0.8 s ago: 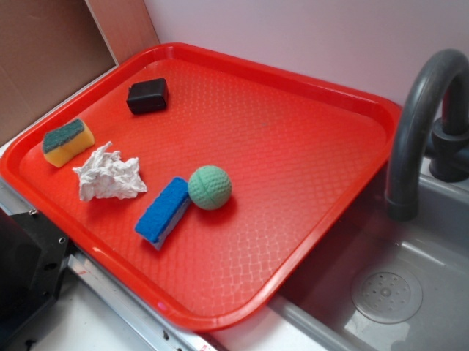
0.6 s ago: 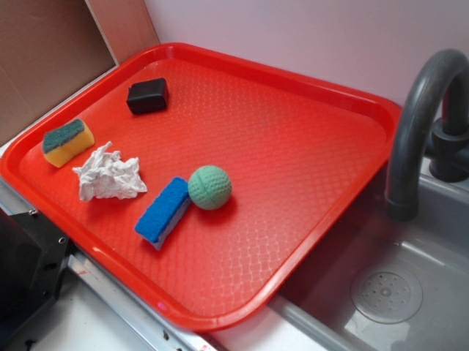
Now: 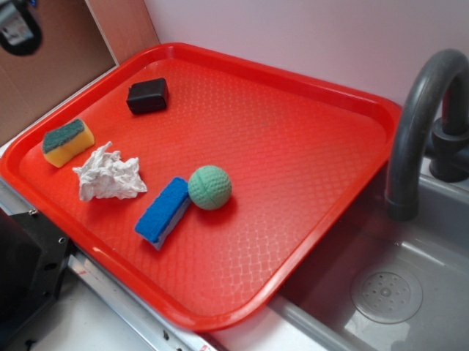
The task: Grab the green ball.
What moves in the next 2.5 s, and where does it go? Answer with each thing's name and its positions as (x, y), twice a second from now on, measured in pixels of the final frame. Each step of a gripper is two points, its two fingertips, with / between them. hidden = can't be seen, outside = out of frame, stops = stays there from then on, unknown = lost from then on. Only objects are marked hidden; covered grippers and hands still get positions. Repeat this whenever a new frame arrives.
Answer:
green dimpled ball: (210, 187) (210, 187) (210, 187) (210, 187) (210, 196) (212, 198)
robot's right gripper: (25, 7)/(32, 31) (158, 53)/(138, 98) (213, 107)/(193, 155) (218, 143)/(199, 190) (225, 175)/(205, 220) (228, 186)/(212, 222)

